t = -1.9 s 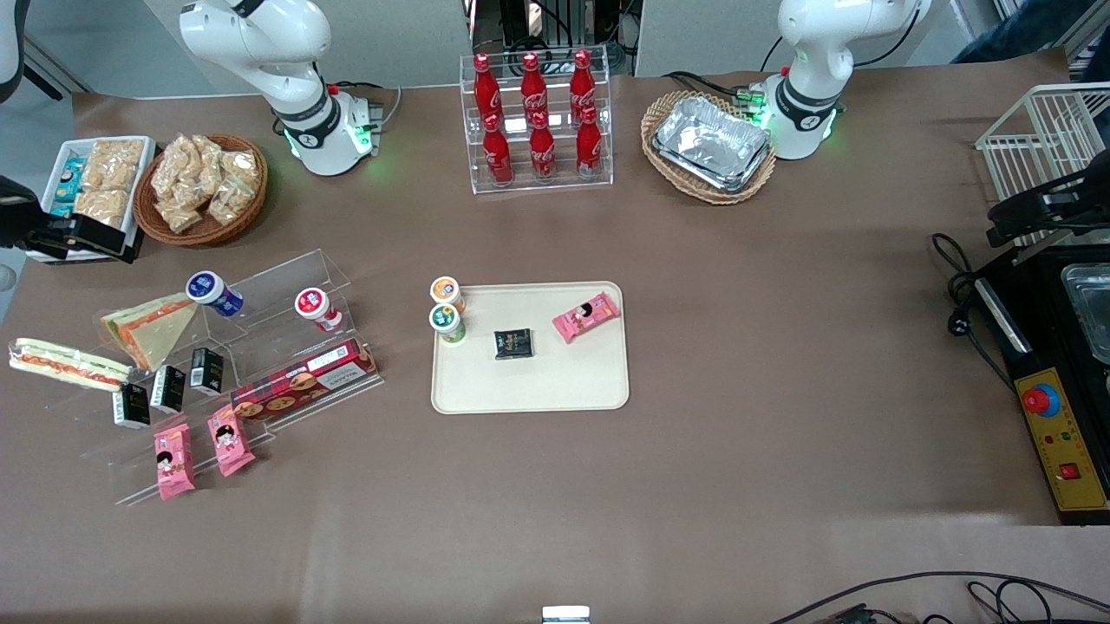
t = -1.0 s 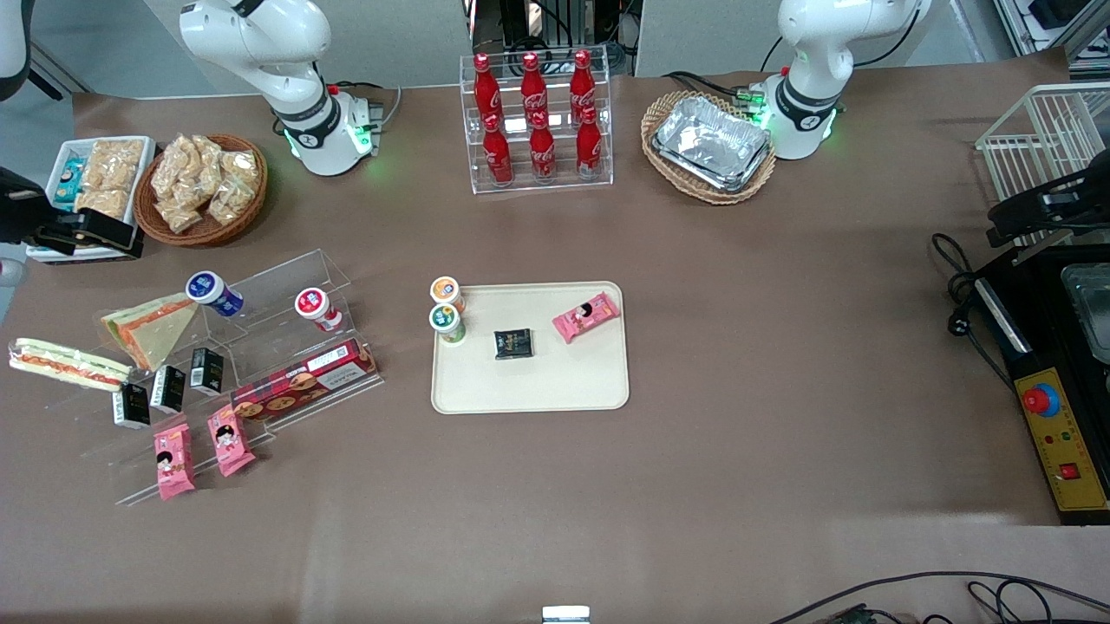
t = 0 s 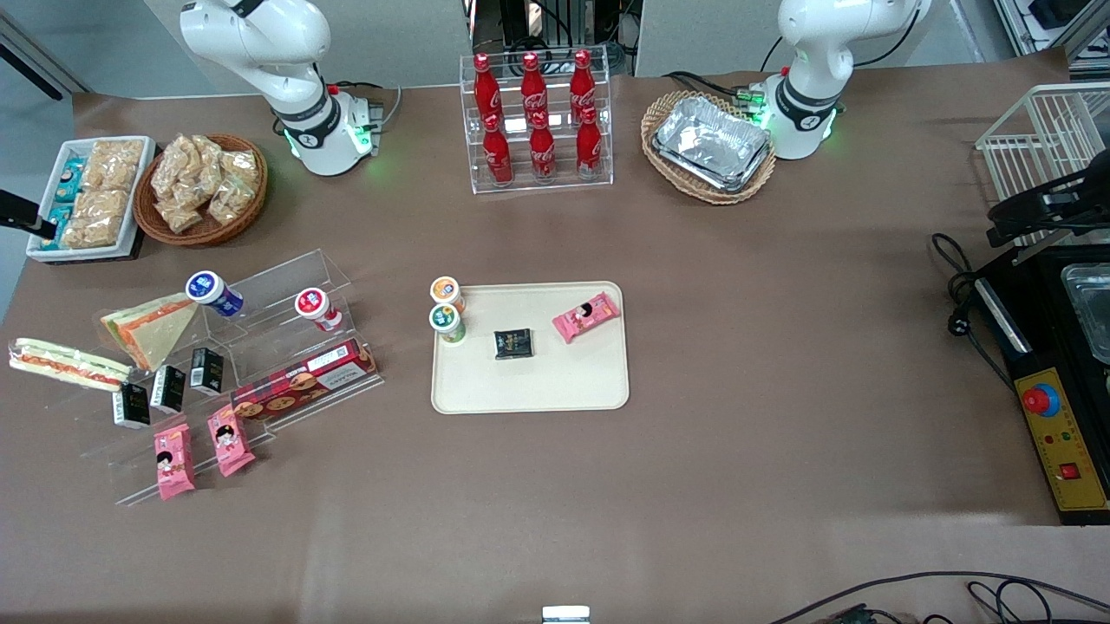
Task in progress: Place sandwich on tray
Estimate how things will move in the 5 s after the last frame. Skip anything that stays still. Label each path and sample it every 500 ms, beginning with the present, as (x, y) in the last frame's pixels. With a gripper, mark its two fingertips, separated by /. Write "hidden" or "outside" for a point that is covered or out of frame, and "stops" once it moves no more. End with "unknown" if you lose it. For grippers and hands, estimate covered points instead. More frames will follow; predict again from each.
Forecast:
left gripper: (52, 234)/(47, 224) (39, 275)/(41, 266) (31, 298)/(38, 289) outside outside (0, 378)/(14, 322) (0, 386)/(22, 331) (4, 394)/(36, 340) (14, 396)/(43, 343) (28, 395)/(43, 348) (34, 387)/(40, 353)

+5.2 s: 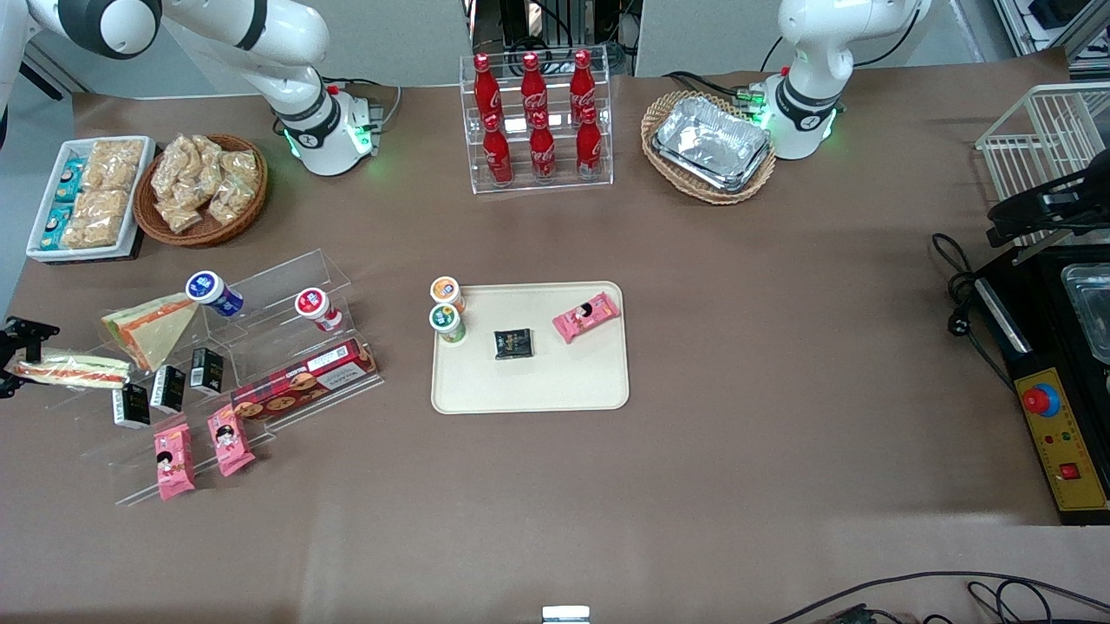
wrapped sandwich: (69, 369) (38, 354) (17, 330) (106, 345) (253, 359) (408, 377) (486, 384) (513, 385) (527, 381) stops
left gripper: (33, 381)/(38, 355) (9, 378)/(12, 347) outside (70, 370)/(70, 334) (221, 387)/(226, 342) (375, 403)/(384, 363) (460, 406)/(465, 372) (496, 404)/(496, 374) (513, 400)/(512, 371) stops

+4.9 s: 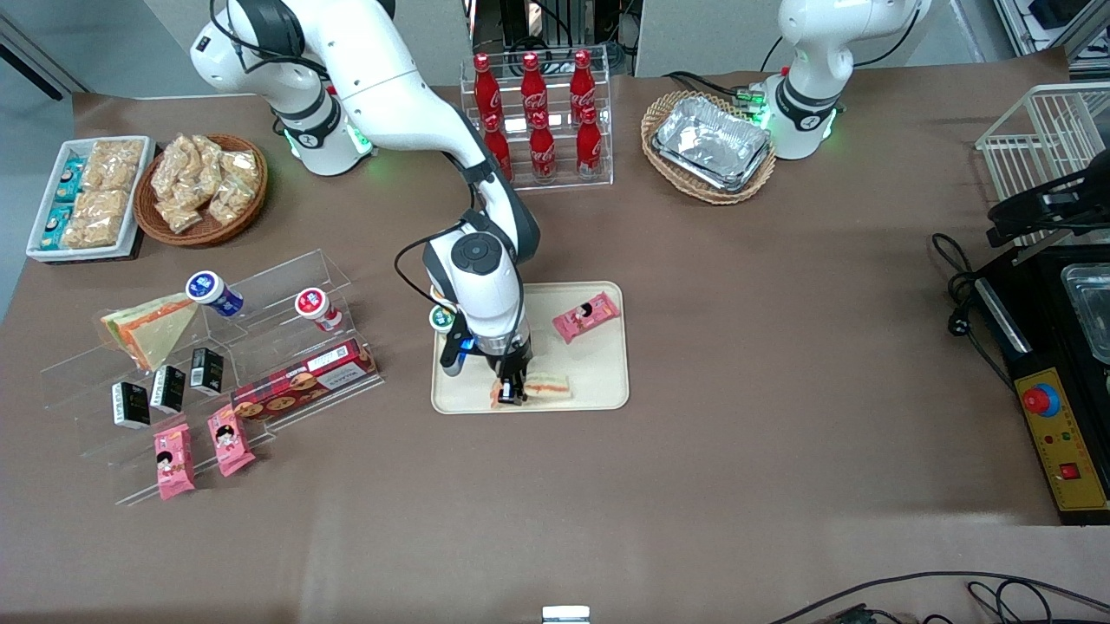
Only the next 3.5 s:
left gripper: (512, 402)/(512, 378) (504, 413)/(513, 372) (487, 407)/(500, 365) (415, 400)/(433, 345) (283, 399)/(305, 328) (166, 384)/(157, 332) (105, 357)/(107, 337) (88, 340)/(95, 327)

